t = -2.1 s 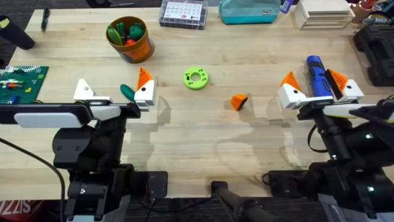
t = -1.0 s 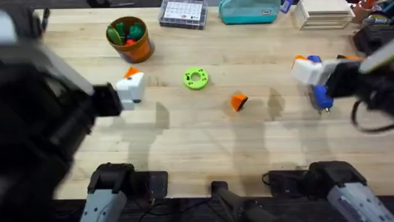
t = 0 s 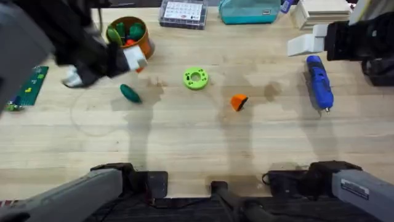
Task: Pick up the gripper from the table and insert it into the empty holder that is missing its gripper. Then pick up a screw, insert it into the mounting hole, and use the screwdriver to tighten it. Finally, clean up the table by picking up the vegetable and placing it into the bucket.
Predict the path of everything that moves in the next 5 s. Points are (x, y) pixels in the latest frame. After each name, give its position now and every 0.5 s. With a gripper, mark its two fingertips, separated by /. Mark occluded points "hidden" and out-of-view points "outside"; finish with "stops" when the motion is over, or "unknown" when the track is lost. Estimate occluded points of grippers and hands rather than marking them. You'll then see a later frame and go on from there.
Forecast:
left gripper: (96, 75)/(140, 72) (107, 105)/(148, 88) (104, 97)/(147, 82) (100, 89)/(146, 77) (99, 84)/(146, 73) (100, 84)/(148, 73) (115, 83)/(164, 83) (142, 80)/(189, 102) (147, 80)/(194, 109) stops
right gripper: (290, 52)/(329, 54) (290, 52)/(329, 54) (290, 61)/(329, 63) (290, 70)/(329, 73) (291, 75)/(329, 78) (291, 75)/(329, 78) (291, 75)/(329, 78) (291, 75)/(329, 78) (290, 74)/(329, 77) (278, 80)/(315, 78) (248, 99)/(282, 87)

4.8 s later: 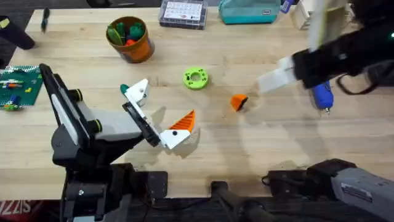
orange gripper finger: (239, 102) hidden (239, 102) (238, 103) (237, 104) (233, 83) (211, 86) (184, 96) (170, 99) (165, 98) (163, 97)
left gripper: (147, 79)/(194, 110) (147, 79)/(194, 110) (147, 79)/(194, 110) (147, 79)/(194, 110) (147, 79)/(194, 110) (148, 79)/(195, 111) (150, 80)/(196, 114) (152, 81)/(197, 117) stops
right gripper: (259, 91)/(296, 83) (230, 112)/(261, 94) (228, 112)/(249, 97) (231, 109)/(245, 100) (235, 105)/(240, 102) (230, 82)/(234, 86) (210, 84)/(214, 89) (186, 92)/(189, 98) (174, 95)/(176, 101) (170, 93)/(173, 100) (168, 92)/(172, 99)

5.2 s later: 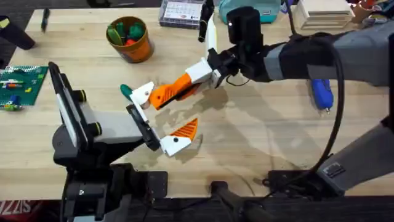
left gripper: (153, 82)/(198, 118) (153, 82)/(197, 118) (153, 82)/(197, 117) (152, 82)/(195, 115) (162, 85)/(196, 116) (174, 89)/(198, 118) (179, 91)/(198, 119) stops
right gripper: (167, 92)/(171, 99) (166, 91)/(171, 99) (164, 89)/(169, 97) (158, 88)/(163, 96) (162, 78)/(167, 90) (168, 65)/(175, 82) (174, 63)/(178, 80) (167, 79)/(172, 90) (163, 86)/(169, 93) stops

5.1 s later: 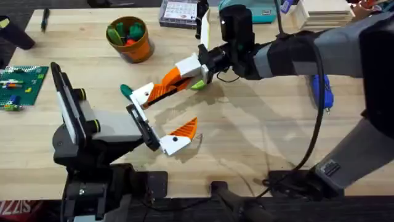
right gripper: (161, 86)/(167, 93) (160, 85)/(166, 92) (158, 85)/(165, 91) (160, 79)/(167, 89) (161, 72)/(170, 86) (185, 79)/(197, 102) (210, 66)/(221, 67) (214, 64)/(232, 54) (204, 75)/(227, 56) (187, 90)/(209, 66) (184, 87)/(202, 69)

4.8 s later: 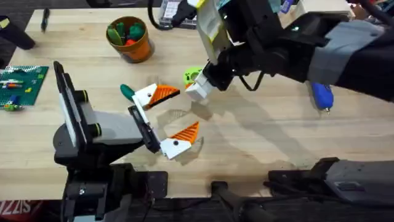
right gripper: (185, 87)/(204, 68) (183, 84)/(198, 70) (183, 80)/(195, 71) (182, 82)/(193, 73) (182, 83)/(190, 75) (182, 81)/(188, 76) (182, 79)/(187, 76) (183, 78)/(187, 75) (183, 76)/(187, 74) (182, 67)/(186, 65) (164, 44)/(169, 41)

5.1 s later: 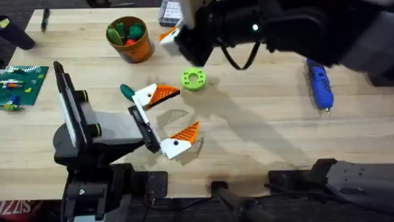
orange gripper finger: (162, 94) (162, 94) (162, 94) (162, 94) (162, 94) hidden hidden hidden (173, 109) stops
left gripper: (180, 91)/(199, 121) (180, 91)/(199, 121) (180, 91)/(199, 121) (180, 91)/(199, 121) (180, 91)/(199, 121) (180, 91)/(198, 121) (183, 97)/(194, 114) (187, 102)/(191, 108) stops
right gripper: (160, 39)/(164, 36) (148, 65)/(152, 61) (139, 86)/(143, 82) (139, 89)/(143, 85) (140, 91)/(144, 87) (138, 100)/(149, 86) (136, 105)/(160, 81) (191, 83)/(223, 63) (271, 55)/(307, 49) (302, 67)/(338, 68) (303, 76)/(336, 78)

